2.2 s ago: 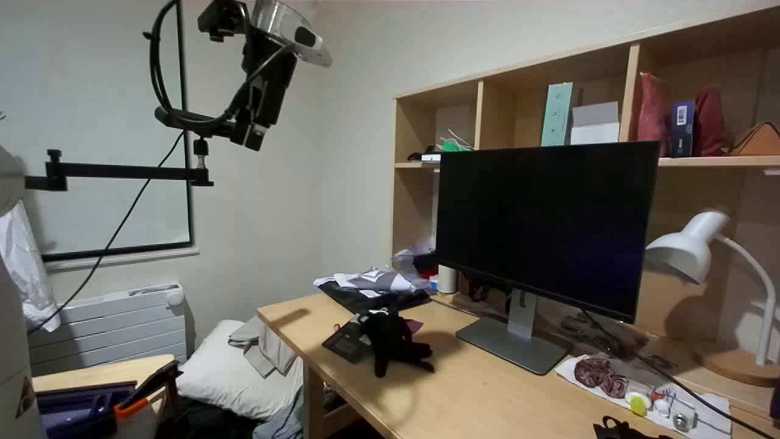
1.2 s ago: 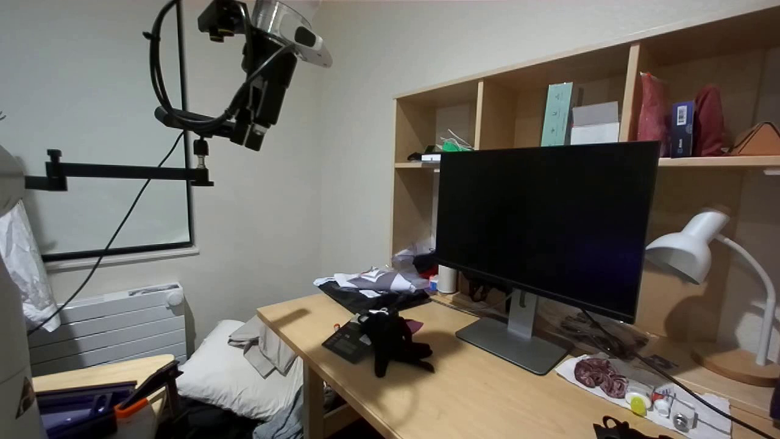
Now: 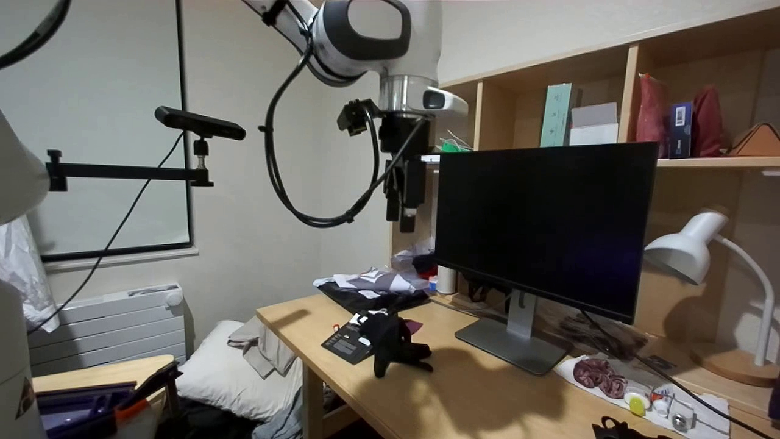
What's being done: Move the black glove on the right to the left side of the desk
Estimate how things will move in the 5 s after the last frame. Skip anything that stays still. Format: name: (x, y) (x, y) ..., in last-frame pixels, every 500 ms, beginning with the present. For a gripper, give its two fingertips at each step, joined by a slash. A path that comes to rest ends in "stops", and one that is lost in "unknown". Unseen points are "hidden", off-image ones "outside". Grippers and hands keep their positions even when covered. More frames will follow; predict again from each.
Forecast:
gripper: (405, 228)/(392, 219) (404, 220)/(391, 212) (405, 222)/(392, 214) (441, 248)/(422, 238) (513, 287)/(487, 274) (576, 337)/(542, 320) (587, 343)/(550, 325) (583, 343)/(549, 325) (591, 354)/(572, 332) (646, 398)/(632, 368) outside/(691, 428)

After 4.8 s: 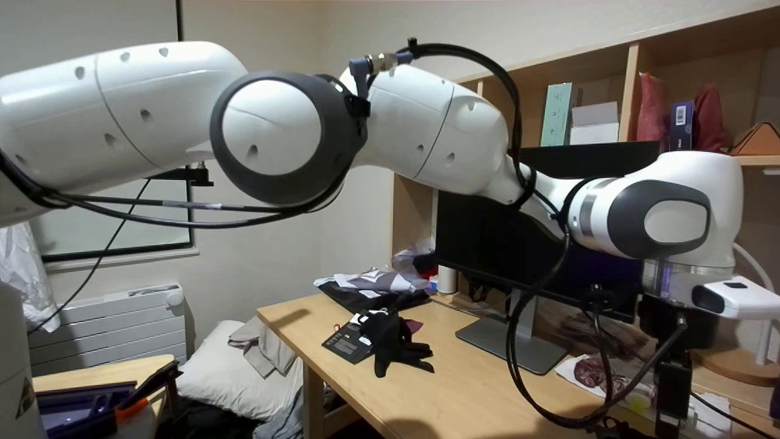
gripper: (667, 437)/(666, 403) outside outside outside outside outside outside outside outside outside outside

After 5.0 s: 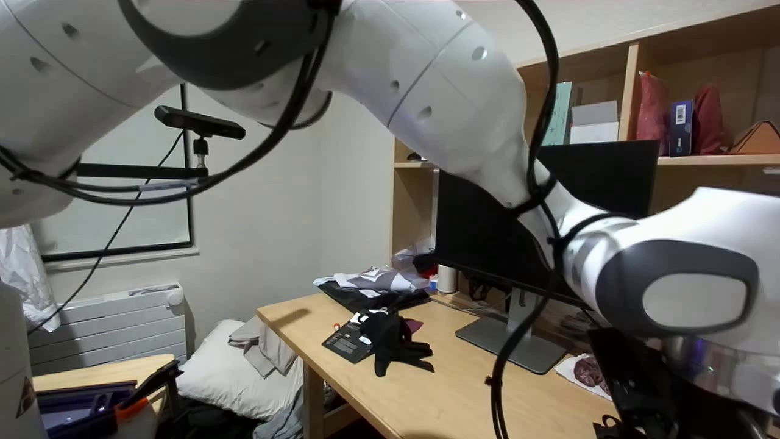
folded black glove: hidden (580, 405) (527, 380) (485, 359) (475, 349) (475, 337) (497, 321) (512, 321) (520, 340) (526, 357) (528, 380)
gripper: outside (575, 385)/(574, 382) (475, 339)/(474, 337) (468, 342)/(468, 340) (448, 331)/(447, 329) (466, 331)/(465, 330) (485, 319)/(484, 317) (501, 294)/(500, 292) (504, 321)/(503, 318) (511, 350)/(503, 330) (508, 388)/(494, 349)

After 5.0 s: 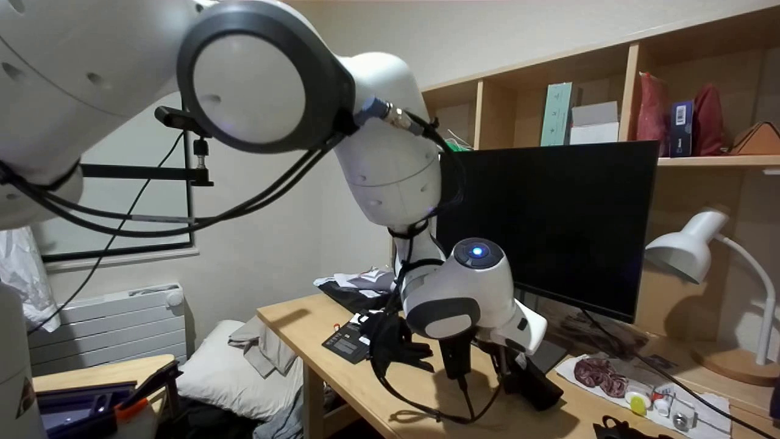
folded black glove: (528, 380) (524, 382) (523, 383) (523, 383) (523, 383) (523, 383) (523, 383) (523, 384) (523, 381) (524, 376) (520, 360)
gripper: (508, 388)/(494, 349) (494, 386)/(479, 351) (451, 340)/(434, 319) (447, 340)/(430, 319) (453, 338)/(449, 315) (481, 362)/(489, 333) (501, 377)/(516, 343) (504, 386)/(519, 352) (518, 399)/(530, 370) (522, 381)/(526, 369) (521, 359)/(522, 356)

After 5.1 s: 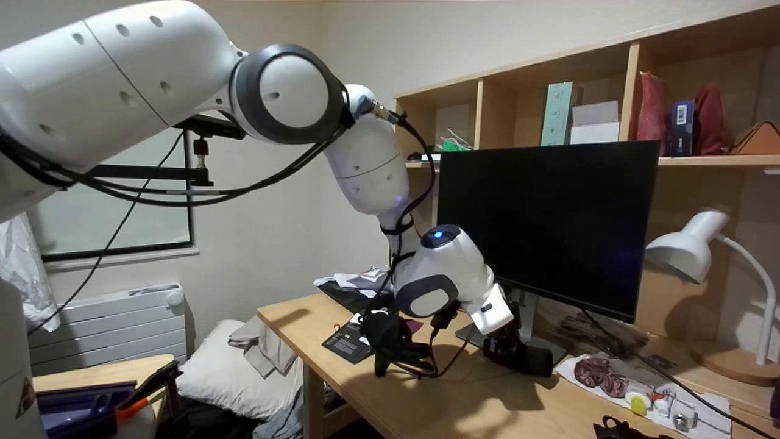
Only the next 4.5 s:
folded black glove: (518, 355) (521, 324) (516, 342) stops
gripper: (518, 351)/(520, 348) (524, 322)/(525, 319) (515, 341)/(517, 337) (504, 368)/(514, 347) (504, 364)/(518, 331) (489, 349)/(494, 315) (460, 292)/(452, 266) (433, 273)/(418, 250) (460, 263)/(442, 242) (483, 289)/(448, 275)

